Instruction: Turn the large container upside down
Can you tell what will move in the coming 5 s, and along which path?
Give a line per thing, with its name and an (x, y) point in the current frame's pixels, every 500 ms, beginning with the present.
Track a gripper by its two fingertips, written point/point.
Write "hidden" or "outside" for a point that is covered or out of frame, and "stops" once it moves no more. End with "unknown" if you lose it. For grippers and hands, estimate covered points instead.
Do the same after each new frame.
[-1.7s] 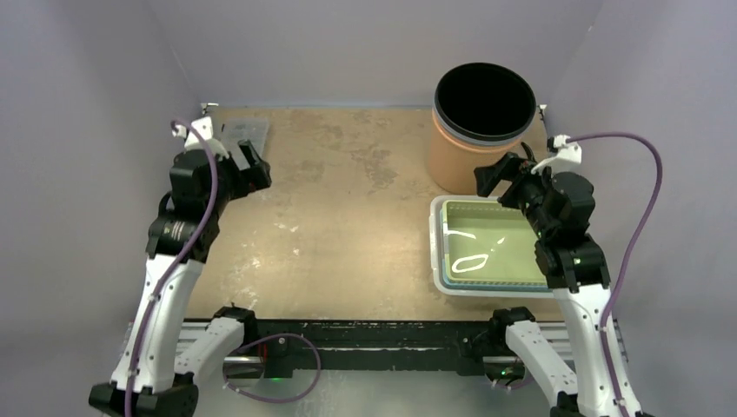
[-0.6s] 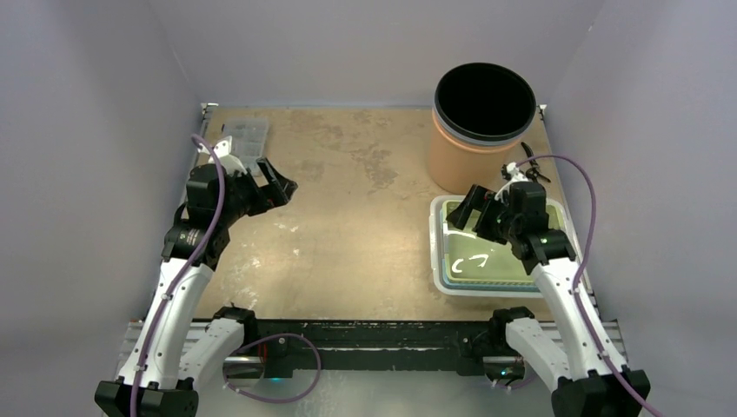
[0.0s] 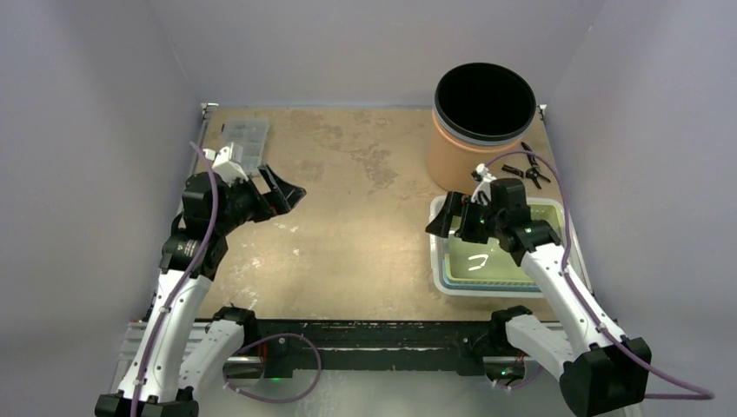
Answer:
green perforated basket: (506, 244) (483, 244) (468, 244) (468, 244) (468, 244) (459, 241) (440, 236) (419, 231) (412, 229) (409, 224) (407, 217)
blue perforated basket: (506, 248) (483, 248) (468, 249) (468, 249) (468, 249) (459, 245) (440, 240) (419, 235) (412, 236) stops
large white perforated basket: (504, 247) (482, 247) (466, 248) (466, 248) (466, 248) (458, 245) (439, 241) (419, 236) (411, 238) stops
robot's left gripper: (277, 197)/(303, 190) (287, 225)/(309, 216) (299, 230)/(315, 221) (360, 238)/(383, 236) (393, 232)/(415, 231) (402, 231)/(407, 231) (382, 221)/(388, 221) (366, 208)/(370, 208) (361, 211)/(365, 210) (359, 208)/(363, 207) (349, 204)/(353, 203)
robot's right gripper: (427, 229)/(453, 233) (393, 232)/(415, 230) (432, 208)/(464, 213) (479, 209)/(513, 225) (502, 211)/(531, 233) (490, 208)/(513, 223) (476, 206)/(495, 219) (454, 211)/(469, 223) (444, 214)/(451, 222) stops

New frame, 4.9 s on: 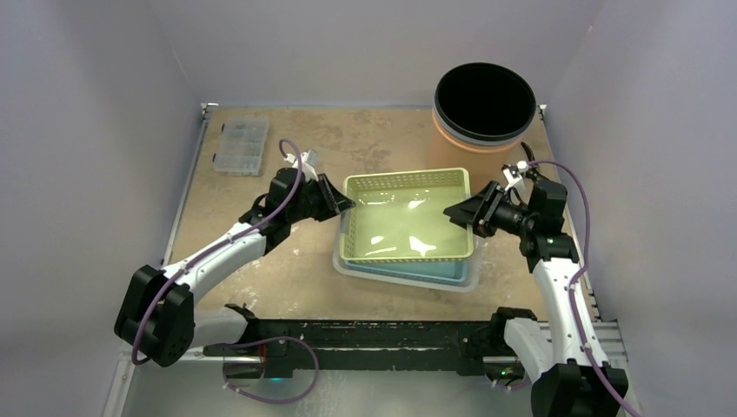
green perforated basket: (407, 218) (410, 214) (414, 210) (419, 191) (399, 173) (351, 176) (324, 196) (296, 216) (288, 223) (287, 227) (286, 230)
robot's left gripper: (349, 204)/(353, 203) (349, 206)/(352, 205) (348, 209)/(352, 208) (328, 197)/(350, 191) (263, 202)/(292, 185) (212, 213)/(240, 187) (175, 224)/(203, 192) (172, 229)/(201, 197) (172, 230)/(202, 198) (173, 230)/(204, 199) (178, 230)/(210, 200)
robot's right gripper: (445, 210)/(450, 217) (447, 203)/(451, 209) (450, 197)/(451, 199) (462, 173)/(464, 173) (438, 163)/(440, 162) (344, 167)/(347, 164) (299, 202)/(302, 198) (281, 252)/(282, 248) (275, 277)/(276, 273) (274, 284)/(277, 273) (272, 288)/(275, 275)

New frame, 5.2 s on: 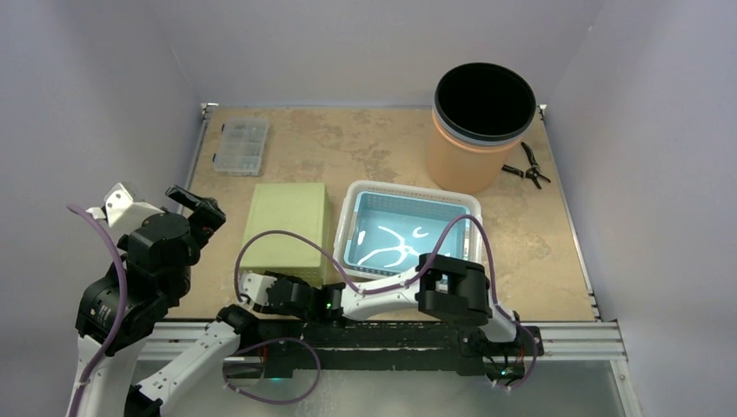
green perforated basket: (284, 232) (283, 234) (281, 240) (280, 246) (275, 247) stops
blue perforated basket: (408, 237) (408, 237) (408, 237) (408, 237) (408, 237) (408, 237) (408, 237) (414, 237) (430, 239) (446, 240) (459, 242)
large white perforated basket: (408, 236) (408, 236) (408, 236) (408, 236) (408, 236) (408, 236) (408, 236) (414, 236) (430, 237) (446, 239) (461, 240)
robot's left gripper: (181, 229)/(213, 199) (185, 229)/(218, 200) (185, 228)/(219, 199) (185, 229)/(220, 200) (187, 229)/(221, 200) (188, 228)/(222, 199) (197, 224)/(232, 197) (202, 224)/(237, 198) (240, 223)/(275, 206) (293, 231)/(324, 221) (318, 245)/(343, 236)
robot's right gripper: (270, 297)/(274, 281) (264, 307)/(272, 286) (264, 311)/(272, 285) (263, 325)/(268, 295) (267, 316)/(276, 288) (275, 285)/(305, 256) (280, 239)/(314, 223) (296, 235)/(328, 227) (332, 250)/(364, 247) (346, 233)/(378, 236) (372, 207)/(402, 215)

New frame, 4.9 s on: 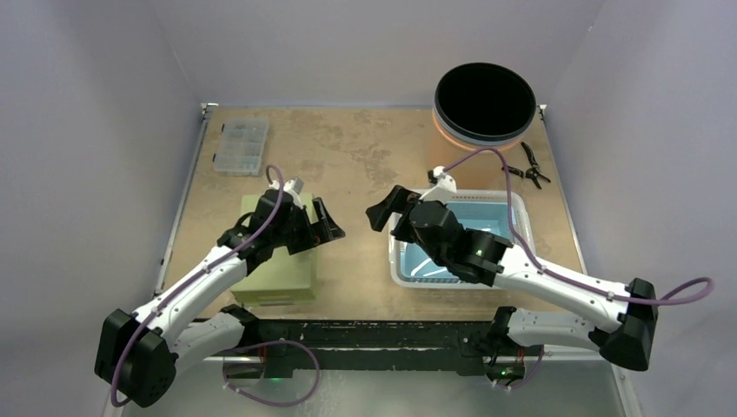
green perforated basket: (275, 247) (254, 247) (251, 246) (239, 247) (224, 249) (212, 250) (205, 250) stops
robot's left gripper: (317, 242)/(343, 233) (303, 251)/(331, 241) (305, 239)/(334, 230) (281, 241)/(313, 233) (268, 247)/(301, 237) (257, 247)/(289, 233) (257, 254)/(286, 234) (247, 255)/(277, 234) (261, 224)/(293, 211) (278, 217)/(309, 210) (280, 214)/(311, 211)
robot's right gripper: (369, 209)/(399, 217) (364, 214)/(397, 220) (358, 214)/(391, 219) (363, 213)/(395, 218) (359, 219)/(391, 224) (356, 220)/(389, 224) (356, 221)/(389, 225) (356, 221)/(389, 225) (357, 220)/(390, 224) (381, 211)/(415, 214) (399, 237)/(417, 239)

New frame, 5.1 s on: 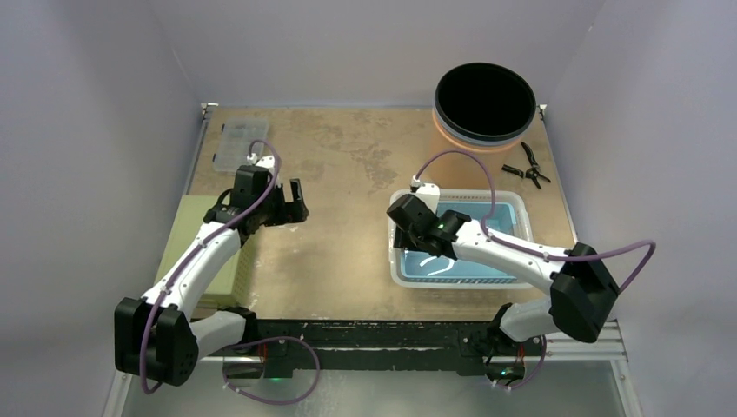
blue perforated basket: (459, 242) (462, 241) (459, 241) (465, 238) (458, 226) (438, 217) (431, 223) (433, 224) stops
robot's left gripper: (275, 215)/(307, 212) (272, 215)/(304, 212) (273, 217)/(305, 214) (283, 216)/(313, 214) (320, 216)/(341, 214) (337, 202)/(354, 199) (344, 202)/(357, 194) (349, 206)/(363, 197) (375, 223)/(389, 214) (388, 218)/(399, 208) (394, 215)/(405, 204)
robot's right gripper: (400, 239)/(415, 240) (403, 233)/(411, 234) (402, 231)/(411, 232) (408, 226)/(412, 226) (411, 210)/(414, 211) (392, 205)/(395, 205) (379, 219)/(383, 218) (378, 224)/(393, 222) (385, 233)/(400, 230) (385, 241)/(397, 237) (385, 241)/(397, 238)

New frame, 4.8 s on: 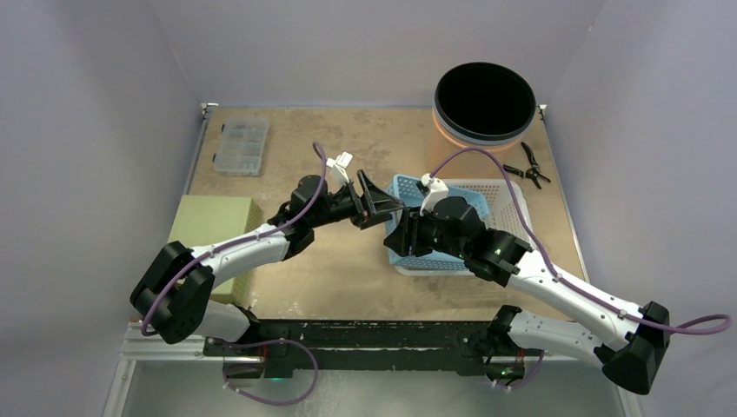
blue perforated basket: (438, 223) (437, 223) (436, 223) (434, 222) (435, 220) (433, 207) (419, 180) (349, 156) (317, 185) (314, 197) (320, 205)
robot's left gripper: (393, 215)/(404, 204) (391, 214)/(405, 203) (393, 212)/(406, 201) (406, 216)/(415, 208) (409, 215)/(411, 213) (418, 199)/(420, 198) (413, 173)/(416, 173) (336, 144)/(341, 145) (309, 180)/(314, 182) (311, 190)/(316, 193) (316, 183)/(320, 187)
robot's right gripper: (385, 241)/(397, 238) (384, 241)/(396, 238) (383, 242)/(395, 239) (380, 242)/(392, 239) (381, 240)/(392, 237) (404, 217)/(422, 211) (458, 195)/(475, 188) (431, 197)/(449, 192) (392, 203)/(412, 198) (382, 204)/(403, 202) (386, 200)/(410, 201)

